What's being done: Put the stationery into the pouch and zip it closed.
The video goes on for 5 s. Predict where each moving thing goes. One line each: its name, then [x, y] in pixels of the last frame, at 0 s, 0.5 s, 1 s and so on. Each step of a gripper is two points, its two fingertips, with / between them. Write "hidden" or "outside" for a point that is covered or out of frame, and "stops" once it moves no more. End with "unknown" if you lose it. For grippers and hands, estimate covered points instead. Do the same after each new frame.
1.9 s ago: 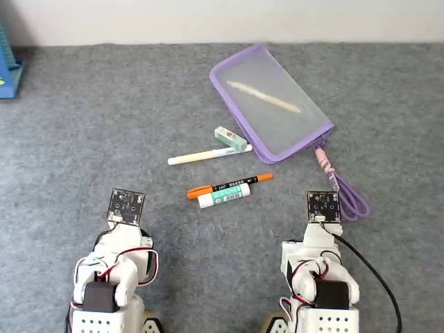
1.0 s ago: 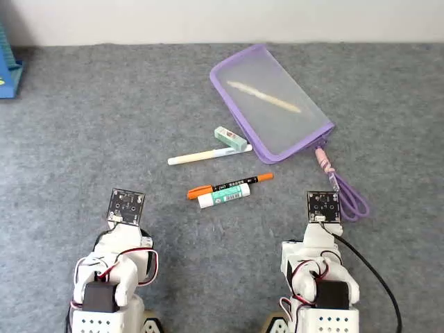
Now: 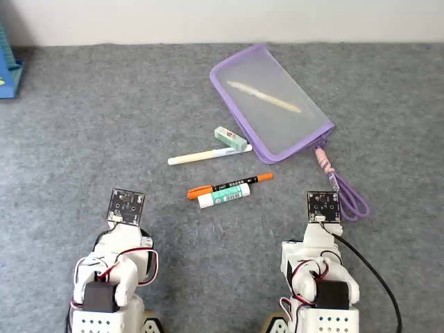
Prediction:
purple mesh zipper pouch: [272, 104] [272, 104] [272, 104] [272, 104] [272, 104] [272, 104] [271, 104] [266, 101] [234, 117] [185, 133] [198, 129]
right gripper: [314, 236]/[319, 236] [316, 236]/[322, 236] [320, 200]/[333, 199] [324, 164]/[344, 162] [322, 147]/[345, 144] [317, 148]/[339, 143] [321, 148]/[326, 146] [328, 111]/[334, 109] [246, 106]/[251, 102] [194, 135]/[198, 131] [215, 120]/[219, 116]

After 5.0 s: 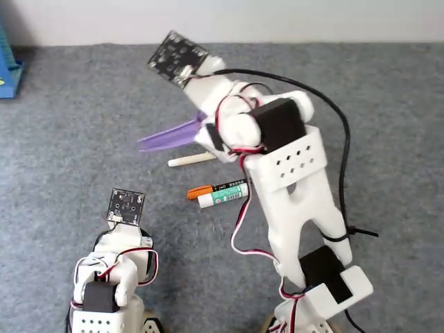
purple mesh zipper pouch: [198, 129] [232, 108] [299, 103] [261, 109] [264, 105] [321, 102] [308, 115] [278, 131] [257, 145] [252, 153] [251, 154]
green eraser: hidden [231, 142] [233, 147] [234, 150] [234, 150] [234, 150] [233, 150] [233, 150] [232, 151] hidden hidden
left gripper: [129, 223]/[135, 224] [128, 223]/[135, 225] [106, 198]/[136, 202] [87, 188]/[129, 192] [83, 193]/[128, 195] [83, 194]/[128, 196] [82, 192]/[128, 194] [81, 191]/[127, 191] [96, 183]/[141, 185] [135, 165]/[179, 174] [173, 163]/[213, 175]
right gripper: [215, 120]/[219, 116] [267, 93]/[271, 89] [321, 69]/[325, 65] [273, 89]/[276, 84] [282, 92]/[286, 87] [347, 64]/[351, 59] [339, 83]/[343, 79] [312, 116]/[316, 111] [297, 144]/[300, 139] [297, 166]/[301, 161] [294, 175]/[298, 170]

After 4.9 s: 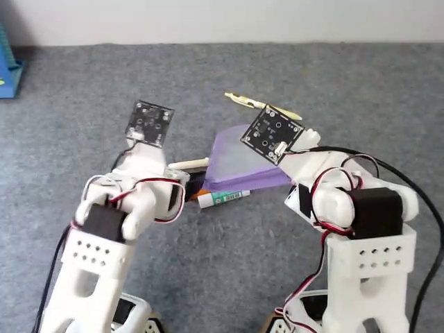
purple mesh zipper pouch: [250, 157] [255, 142] [225, 133] [214, 137] [202, 141] [193, 145] [190, 147] [189, 149] [192, 153] [193, 153] [198, 157]
left gripper: [165, 161]/[206, 172] [205, 170]/[242, 187] [173, 162]/[210, 171] [165, 165]/[202, 175] [157, 169]/[194, 179] [155, 173]/[192, 184] [170, 175]/[208, 189] [163, 174]/[199, 185] [162, 173]/[200, 184] [168, 172]/[204, 185] [166, 172]/[190, 180]
right gripper: [298, 179]/[301, 174] [280, 160]/[284, 155] [244, 166]/[248, 162] [234, 173]/[238, 169] [224, 180]/[229, 176] [216, 186]/[221, 182] [217, 185]/[221, 180] [218, 182]/[223, 177] [223, 178]/[228, 174] [224, 180]/[228, 176] [225, 183]/[229, 179]

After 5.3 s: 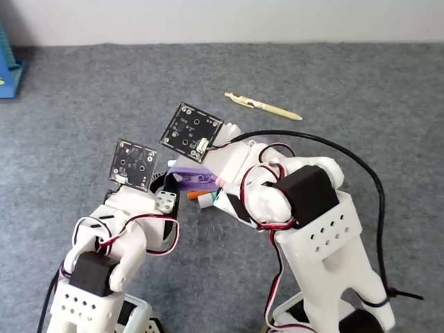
purple mesh zipper pouch: [204, 162] [181, 159] [170, 170] [181, 173] [169, 177] [153, 200] [147, 203] [137, 203] stops
green eraser: hidden [237, 154] [237, 154] [237, 154] [237, 154] [237, 154] [237, 154] [237, 154] hidden [239, 173] [259, 162]
cream and white pen: [211, 164] [211, 164] [211, 164] [211, 164] [211, 164] [211, 164] [211, 164] [211, 164] [211, 164] [207, 176] [207, 173]
left gripper: [166, 172]/[172, 173] [123, 176]/[129, 176] [114, 189]/[120, 189] [119, 178]/[155, 183] [118, 186]/[123, 189] [105, 203]/[112, 204] [100, 204]/[108, 204] [89, 205]/[96, 205] stops
right gripper: [225, 183]/[229, 179] [253, 169]/[257, 164] [253, 169]/[257, 164] [255, 168]/[259, 164] [247, 165]/[262, 149] [309, 132]/[336, 119] [266, 133]/[289, 121] [229, 154]/[248, 141] [228, 165]/[243, 147] [234, 174]/[243, 163] [256, 165]/[263, 156]

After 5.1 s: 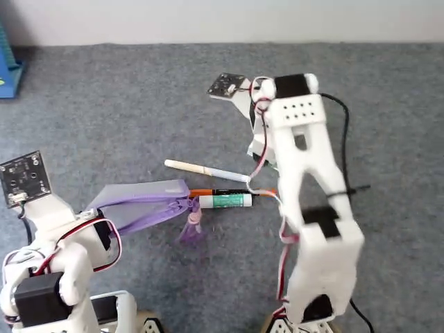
purple mesh zipper pouch: [137, 205] [134, 181] [134, 169] [132, 169] [132, 169] [129, 165] [109, 159] [108, 159] [108, 159] [123, 163] [133, 165]
green eraser: [264, 160] [248, 157] [165, 133] [116, 142] hidden hidden hidden hidden hidden hidden hidden
cream and white pen: [207, 171] [207, 171] hidden [207, 171] [207, 171] [207, 171] [207, 171] [207, 171] hidden [225, 132] [233, 115]
left gripper: [90, 208]/[96, 208] [87, 182]/[93, 182] [83, 165]/[90, 165] [83, 165]/[90, 165] [84, 164]/[90, 164] [78, 165]/[84, 165] [61, 169]/[68, 168] [60, 169]/[67, 168] [60, 169]/[67, 168] [75, 166]/[81, 165] [85, 164]/[91, 164]
right gripper: [261, 162]/[268, 153] [248, 166]/[259, 160] [160, 142]/[176, 135] [110, 151]/[126, 143] [118, 166]/[150, 145] [217, 155]/[254, 144] [219, 161]/[247, 144] [198, 167]/[217, 152] [194, 165]/[204, 156] [210, 139]/[217, 134] [226, 110]/[234, 105]

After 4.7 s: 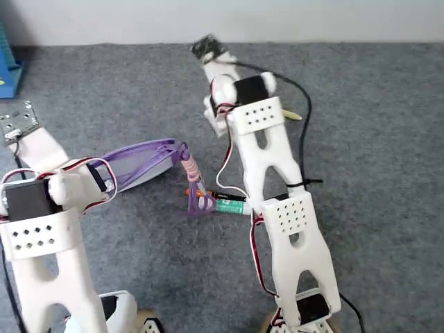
purple mesh zipper pouch: [133, 165] [133, 165] [133, 165] [133, 165] [133, 165] [133, 165] [133, 166] [121, 169] [119, 169] stops
cream and white pen: [225, 132] [238, 103] [220, 116] [186, 131] [146, 130] [126, 142] [128, 174] [115, 178] [113, 179] stops
orange and black marker: [230, 198] [230, 198] [230, 198] [230, 198] [230, 198] hidden [230, 198] [230, 198] hidden hidden [243, 178]
green and white glue stick: [225, 206] [225, 206] [225, 206] [225, 206] [225, 206] [225, 206] hidden [225, 206] [228, 205] [231, 204] [247, 195]
left gripper: [85, 164]/[91, 164] [85, 164]/[91, 164] [85, 164]/[91, 164] [85, 164]/[91, 164] [84, 163]/[90, 163] [84, 163]/[90, 163] [84, 163]/[90, 163] [69, 165]/[75, 164] [67, 165]/[73, 165] stops
right gripper: [219, 126]/[225, 121] [231, 99]/[240, 95] [212, 112]/[223, 106] [176, 126]/[189, 119] [132, 122]/[146, 114] [110, 131]/[123, 121] [141, 162]/[173, 128] [231, 162]/[266, 146] [225, 177]/[251, 161] [219, 191]/[237, 176] [230, 185]/[239, 176]

